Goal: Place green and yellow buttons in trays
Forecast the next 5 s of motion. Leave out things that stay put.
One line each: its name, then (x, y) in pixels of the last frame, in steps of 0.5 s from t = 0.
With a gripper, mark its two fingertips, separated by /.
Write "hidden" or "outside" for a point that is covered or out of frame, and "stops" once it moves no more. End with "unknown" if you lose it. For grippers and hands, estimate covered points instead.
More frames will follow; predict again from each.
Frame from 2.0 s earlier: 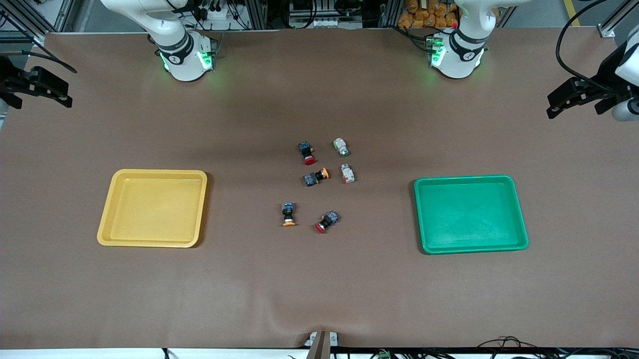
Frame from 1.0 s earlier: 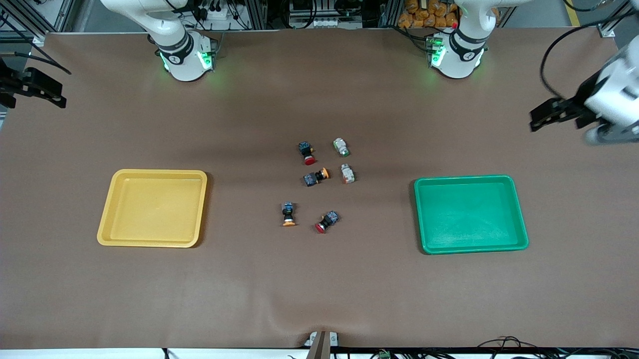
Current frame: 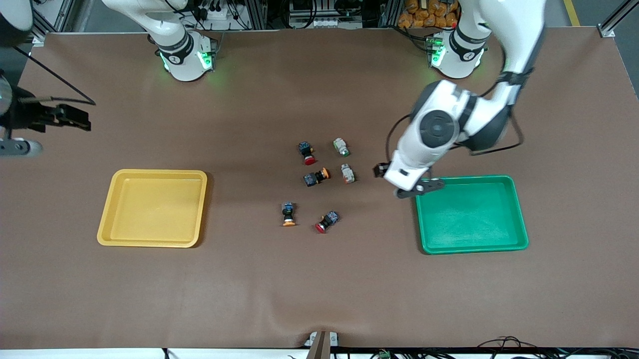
white button with orange mark: (347, 174) hidden hidden hidden hidden hidden hidden hidden hidden (486, 213) (486, 213)
black button with yellow cap: (288, 214) (288, 214) (288, 214) (288, 214) (288, 214) (288, 214) (288, 214) (283, 214) (271, 212) (243, 212) (191, 212)
robot's left gripper: (384, 176)/(412, 169) (351, 176)/(376, 167) (339, 175)/(359, 168) (351, 185)/(359, 182) (427, 215)/(436, 211) (477, 217)/(487, 214) (476, 217)/(496, 212) (431, 204)/(459, 196) (367, 185)/(390, 173) (332, 165)/(352, 151) (329, 153)/(348, 139)
robot's right gripper: (47, 128)/(88, 126) (53, 141)/(93, 140) (55, 146)/(93, 146) (95, 172)/(128, 175) (158, 183)/(187, 189) (224, 210)/(253, 211) (256, 218)/(283, 218) (272, 215)/(297, 215) (276, 214)/(286, 214) (241, 209)/(251, 210) (187, 215)/(196, 216)

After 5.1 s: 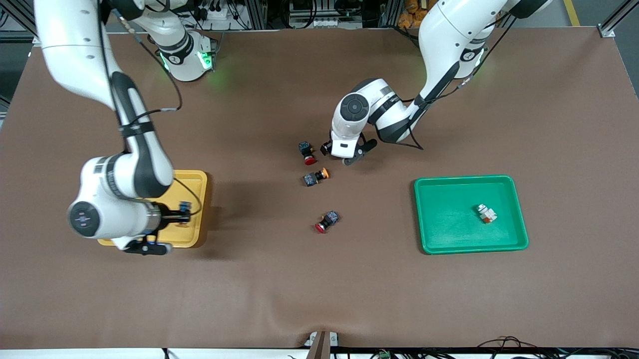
black button with yellow cap: (184, 212) (152, 211) (139, 207) (141, 208) (143, 208) hidden (143, 208) stops
black button with yellow cap: (316, 177) (316, 177) (316, 177) (316, 177) (316, 177) (316, 177) (316, 177) (315, 179) (309, 185) (303, 191) (239, 204)
robot's left gripper: (329, 152)/(347, 138) (336, 152)/(342, 146) (362, 175)/(369, 169) (408, 200)/(417, 195) (444, 210)/(454, 206) (449, 217)/(458, 214) (457, 218)/(466, 215) (455, 226)/(480, 216) (477, 219)/(507, 210) (491, 207)/(524, 198) (498, 188)/(535, 180)
robot's right gripper: (180, 215)/(189, 216) (148, 214)/(157, 213) (134, 210)/(144, 208) (137, 211)/(159, 206) (156, 207)/(180, 206) (214, 191)/(240, 200) (273, 177)/(295, 191) (304, 168)/(324, 185) (311, 167)/(329, 181) (303, 186)/(312, 193) (232, 201)/(243, 208)

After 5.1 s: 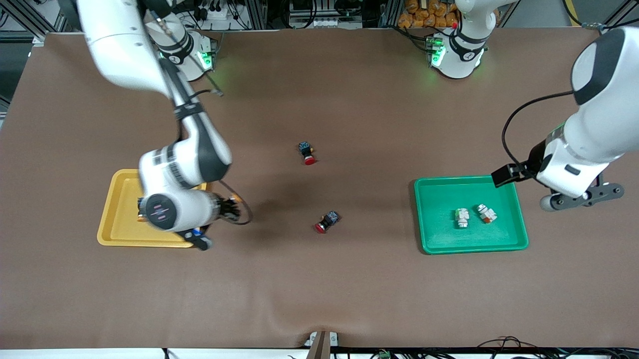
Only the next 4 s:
black button with yellow cap: (229, 205) (177, 212) stops
robot's left gripper: (498, 185)/(535, 177) (522, 161)/(564, 157) (529, 125)/(569, 121) (529, 97)/(569, 94) stops
robot's right gripper: (222, 201)/(234, 208) (174, 209)/(185, 212) (168, 210)/(186, 215) (152, 225)/(182, 229) (103, 198)/(138, 201) (51, 117)/(94, 119) (52, 97)/(96, 96) (49, 102)/(93, 98) (48, 103)/(92, 97)

